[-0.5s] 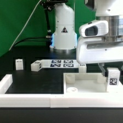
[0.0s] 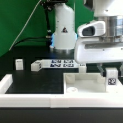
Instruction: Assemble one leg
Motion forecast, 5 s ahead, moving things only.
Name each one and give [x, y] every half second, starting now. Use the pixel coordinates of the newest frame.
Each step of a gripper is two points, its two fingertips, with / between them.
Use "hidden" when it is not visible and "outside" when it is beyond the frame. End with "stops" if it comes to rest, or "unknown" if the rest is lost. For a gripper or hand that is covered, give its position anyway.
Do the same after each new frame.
white table leg with tags: [112, 81] [111, 81] [111, 81] [112, 81] [112, 81] [112, 81] [112, 81] [112, 81] [107, 80] [106, 80] [106, 80]
white square tabletop: [90, 86] [90, 86] [90, 86] [90, 86] [90, 86] [90, 86] [90, 86] [90, 86] [88, 85] [87, 85] [86, 85]
gripper: [106, 76]/[117, 76] [106, 75]/[115, 77] [109, 74]/[115, 78] [104, 74]/[122, 79] [102, 76]/outside [104, 77]/outside [107, 77]/[120, 75] [107, 77]/[117, 76] [103, 75]/[113, 77] [99, 74]/[108, 77] [94, 73]/[114, 79]

